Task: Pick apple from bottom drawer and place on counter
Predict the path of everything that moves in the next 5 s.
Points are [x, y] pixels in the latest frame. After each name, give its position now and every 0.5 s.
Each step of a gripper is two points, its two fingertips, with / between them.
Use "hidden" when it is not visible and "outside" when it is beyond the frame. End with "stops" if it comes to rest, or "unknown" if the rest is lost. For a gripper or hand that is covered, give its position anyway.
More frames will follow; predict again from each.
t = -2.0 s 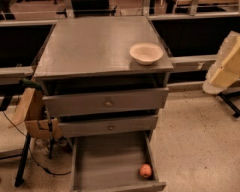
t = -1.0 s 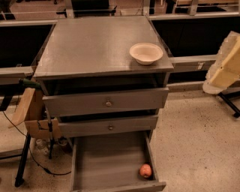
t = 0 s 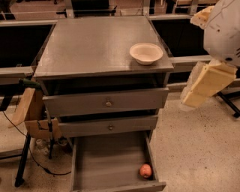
robot gripper with yellow fingers: [186, 108]/[191, 21] [152, 134]/[160, 57] [117, 161]/[128, 92] [105, 183]/[114, 127] [99, 190]/[106, 142] [115, 190]/[124, 146] [132, 190]/[143, 149] [153, 190]/[159, 150] [165, 184]/[164, 143] [171, 176]/[167, 138] [170, 177]/[165, 138]

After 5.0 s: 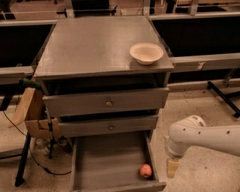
robot gripper with yellow fingers: [170, 177]/[165, 138] [169, 178]/[165, 139] [166, 177]/[162, 141] [163, 176]/[158, 142] [159, 174]/[155, 144] [159, 177]/[154, 145] [159, 179]/[154, 147] [156, 177]/[151, 148] [151, 172]/[150, 148] [150, 173]/[147, 151] [148, 173]/[146, 153]

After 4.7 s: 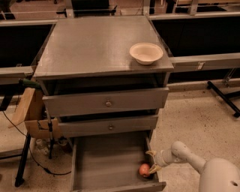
red apple: [145, 170] [144, 170] [144, 169] [143, 169] [143, 169] [143, 169] [143, 168] [144, 166] [144, 165] [143, 161] [140, 149]
robot gripper with yellow fingers: [149, 173]/[146, 152] [148, 174]/[146, 153] [148, 174]/[145, 153] [146, 177]/[143, 156] [145, 180]/[141, 159] [144, 179]/[140, 158] [143, 176]/[141, 158] [144, 173]/[143, 157] [145, 174]/[144, 157] [143, 170]/[141, 153] [140, 158]/[138, 141]

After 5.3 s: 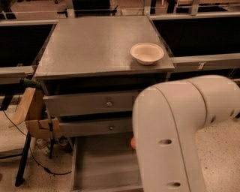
red apple: [138, 143] hidden hidden hidden hidden hidden hidden hidden [145, 175] [138, 167] [130, 153]
robot gripper with yellow fingers: [139, 152]/[136, 134] [139, 156]/[136, 137] [139, 160]/[136, 139] [140, 169]/[137, 146] [144, 180]/[141, 157] [146, 186]/[142, 164] [146, 188]/[141, 166] [146, 185]/[139, 165] [145, 182]/[137, 164] [140, 175]/[132, 157] [132, 160]/[123, 142]

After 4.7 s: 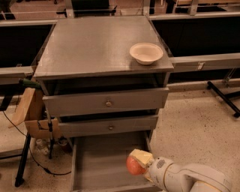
red apple: [136, 165] [127, 147] [118, 129] [105, 106] [90, 74] [88, 64] [90, 56] [95, 49] [95, 50] [92, 52] [93, 49]
robot gripper with yellow fingers: [139, 173]/[130, 154] [129, 154]/[120, 136] [118, 135]/[110, 118] [104, 112]/[95, 95] [90, 80]/[80, 62] [88, 70]/[78, 52] [89, 61]/[80, 44] [94, 54]/[86, 38] [94, 55]/[87, 40] [92, 58]/[86, 42] [93, 56]/[87, 39]

